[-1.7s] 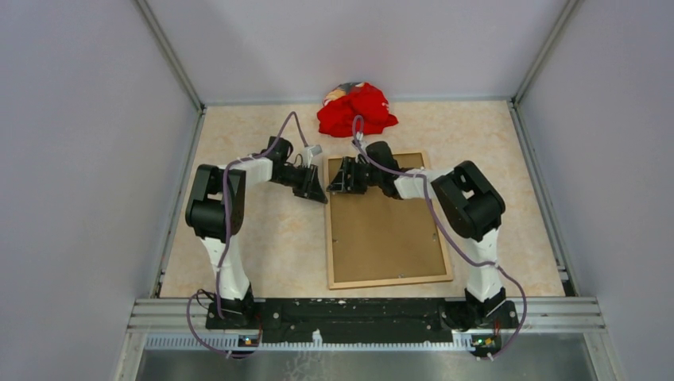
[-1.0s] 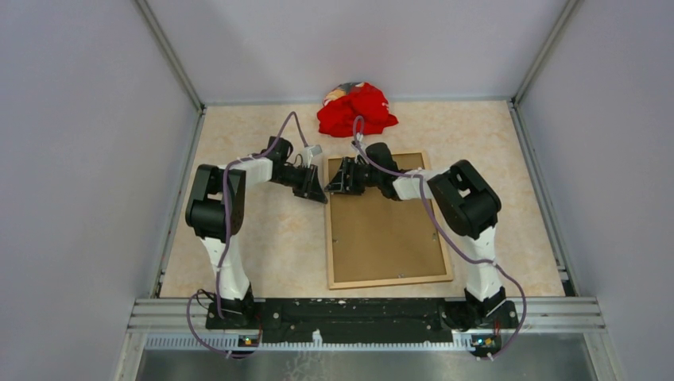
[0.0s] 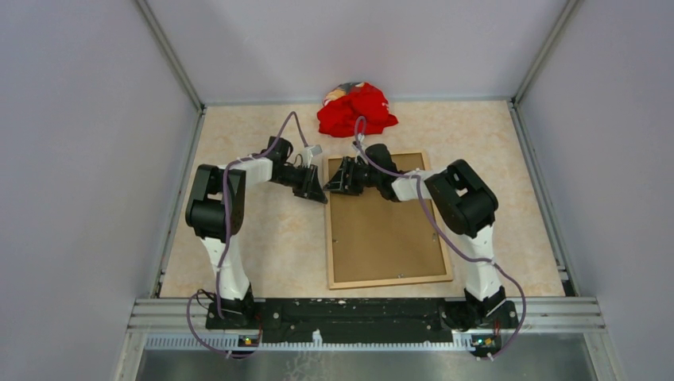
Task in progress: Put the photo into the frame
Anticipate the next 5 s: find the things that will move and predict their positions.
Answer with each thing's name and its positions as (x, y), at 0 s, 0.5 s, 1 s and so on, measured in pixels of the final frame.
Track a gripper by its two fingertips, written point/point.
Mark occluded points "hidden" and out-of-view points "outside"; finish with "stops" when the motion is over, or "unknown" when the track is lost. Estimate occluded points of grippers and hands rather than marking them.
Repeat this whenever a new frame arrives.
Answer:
wooden picture frame: (382, 218) (382, 218) (382, 218) (382, 218) (381, 216) (369, 209) (353, 205) (353, 205) (353, 205) (361, 206) (371, 212)
robot's left gripper: (326, 201)/(328, 201) (326, 200)/(327, 201) (323, 202)/(325, 202) (317, 214)/(319, 217) (323, 225)/(325, 229) (317, 244)/(319, 248) (314, 227)/(317, 239) (270, 175)/(276, 179) (277, 189)/(279, 190) (286, 209)/(286, 209) (290, 215)/(293, 218)
robot's right gripper: (324, 188)/(331, 191) (323, 187)/(330, 190) (330, 183)/(340, 190) (413, 144)/(433, 158) (409, 163)/(429, 176) (339, 144)/(362, 149) (333, 166)/(357, 167) (389, 190)/(414, 198) (405, 209)/(428, 222) (413, 189)/(435, 203) (421, 168)/(446, 181)

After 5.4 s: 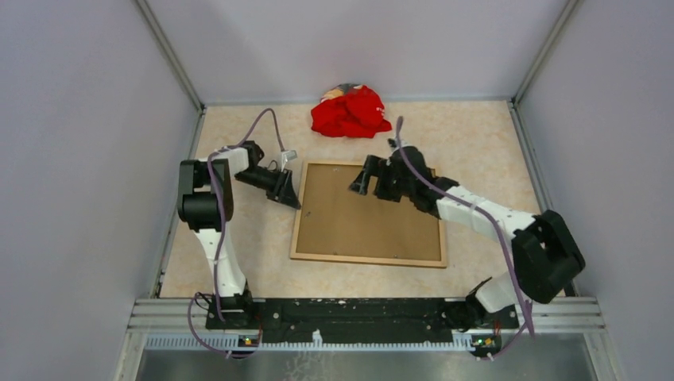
robot's left gripper: (298, 205)/(301, 206) (300, 205)/(301, 205) (300, 205)/(301, 205) (300, 205)/(301, 205) (300, 205)/(301, 205) (300, 205)/(301, 205) (300, 205)/(301, 205) (300, 205)/(301, 205) (300, 205)/(301, 205) (300, 205)/(301, 205) (301, 183)/(303, 184)
robot's right gripper: (351, 187)/(373, 192) (305, 218)/(323, 221) (294, 213)/(312, 217) (292, 211)/(310, 214) (291, 210)/(309, 213) (288, 210)/(304, 213) (296, 202)/(313, 205) (293, 216)/(311, 218) (290, 216)/(307, 219) (328, 176)/(345, 184) (330, 165)/(347, 173)

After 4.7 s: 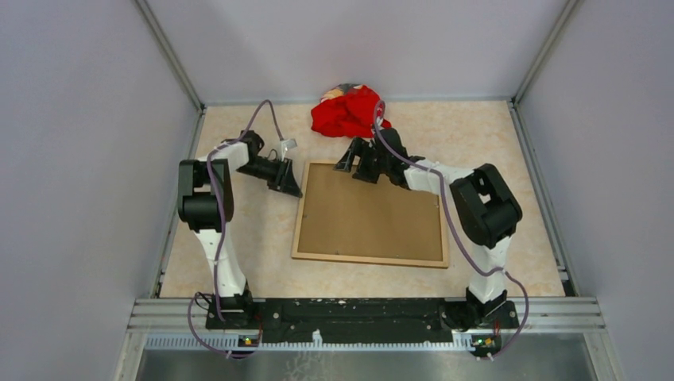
wooden picture frame: (371, 212) (371, 212) (371, 212) (372, 212) (373, 212) (370, 211) (361, 210) (351, 210) (344, 207) stops
robot's left gripper: (299, 195)/(302, 195) (302, 186)/(303, 186) (302, 187)/(304, 187) (303, 187)/(304, 187) (303, 188)/(304, 188) (293, 210)/(295, 212) (298, 222)/(299, 225) (294, 256)/(295, 258) (304, 261)/(306, 267) (295, 222)/(298, 234) (263, 186)/(267, 188)
robot's right gripper: (335, 168)/(352, 176) (327, 165)/(344, 172) (323, 161)/(339, 169) (323, 160)/(338, 168) (327, 160)/(345, 170) (436, 159)/(458, 177) (422, 171)/(442, 188) (370, 143)/(393, 153) (327, 152)/(350, 160) (361, 168)/(387, 173) (392, 207)/(417, 218)

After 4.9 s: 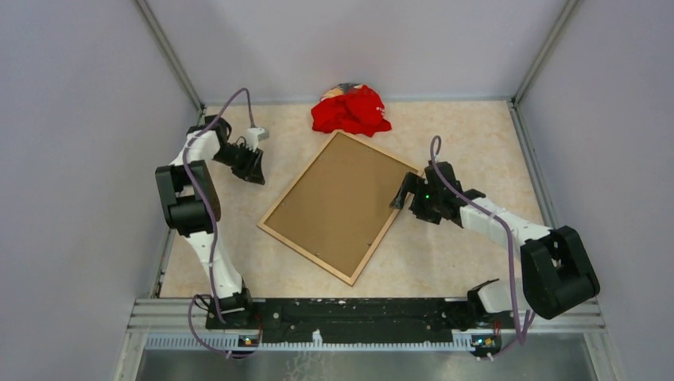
wooden picture frame: (342, 201) (353, 208) (358, 213) stops
robot's left gripper: (261, 180)/(265, 183) (278, 211)/(282, 215) (294, 232)/(297, 237) (296, 217)/(300, 220) stops
robot's right gripper: (392, 204)/(417, 215) (391, 193)/(412, 208) (398, 174)/(419, 188) (344, 206)/(365, 209) (299, 244)/(319, 242) (290, 240)/(310, 239) (288, 240)/(307, 240) (286, 239)/(304, 239) (294, 243)/(312, 242) (290, 239)/(309, 239) (290, 236)/(308, 236)

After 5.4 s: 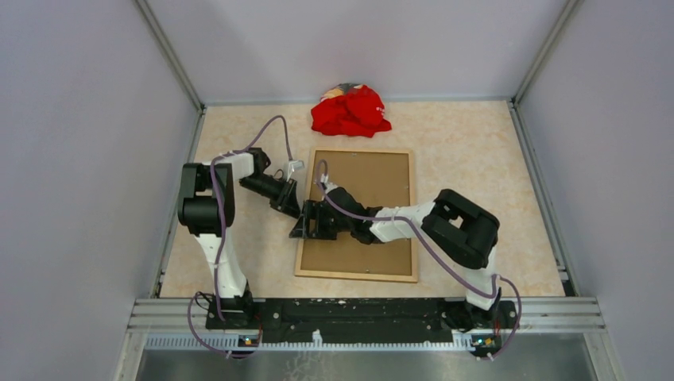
robot's left gripper: (301, 217)/(303, 218) (301, 190)/(304, 191) (306, 195)/(307, 195) (306, 195)/(307, 195) (306, 196)/(307, 196) (306, 196)/(307, 196) (306, 197)/(307, 197) (301, 217)/(302, 219) (313, 232)/(314, 235) (316, 263)/(318, 267) (310, 224)/(312, 231)
robot's right gripper: (291, 233)/(309, 234) (324, 185)/(341, 190) (310, 180)/(327, 184) (304, 178)/(318, 183) (301, 176)/(315, 182) (299, 175)/(313, 181) (311, 178)/(327, 186) (401, 152)/(422, 165) (385, 152)/(406, 164) (330, 149)/(353, 153) (356, 162)/(381, 167)

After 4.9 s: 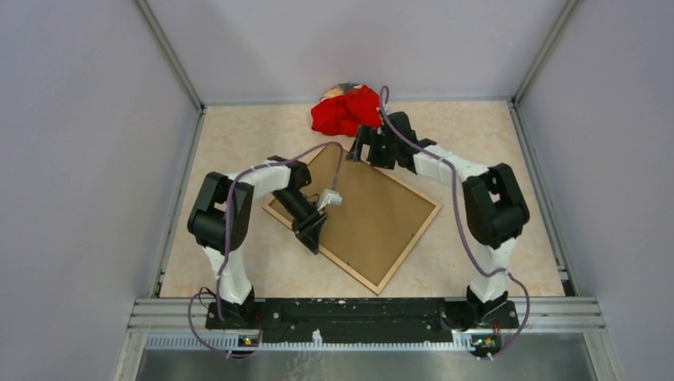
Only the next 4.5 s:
wooden picture frame: (353, 209) (354, 211) (357, 213) (367, 214) stops
robot's left gripper: (315, 246)/(317, 252) (266, 170)/(270, 173) (283, 195)/(284, 195) (289, 212)/(291, 213) (295, 208)/(297, 208) (296, 208)/(297, 208) (297, 208)/(297, 208) (297, 208)/(297, 208) (297, 208)/(297, 208) (291, 206)/(296, 207)
robot's right gripper: (347, 158)/(371, 163) (390, 200)/(416, 209) (406, 223)/(429, 237) (419, 200)/(444, 213) (364, 193)/(387, 199) (306, 195)/(325, 197) (294, 198)/(311, 201) (290, 199)/(306, 202) (289, 199)/(305, 201) (319, 224)/(336, 212)

